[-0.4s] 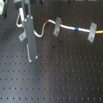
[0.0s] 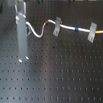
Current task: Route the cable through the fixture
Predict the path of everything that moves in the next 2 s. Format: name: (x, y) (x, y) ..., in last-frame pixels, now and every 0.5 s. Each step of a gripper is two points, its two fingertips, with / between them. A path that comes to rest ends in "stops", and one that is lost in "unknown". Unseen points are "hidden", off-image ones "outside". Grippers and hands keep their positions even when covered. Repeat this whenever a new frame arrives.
robot gripper: (22, 23)/(24, 22) (20, 18)/(22, 17) (19, 17)/(21, 16) (20, 17)/(22, 16) (21, 18)/(23, 17)

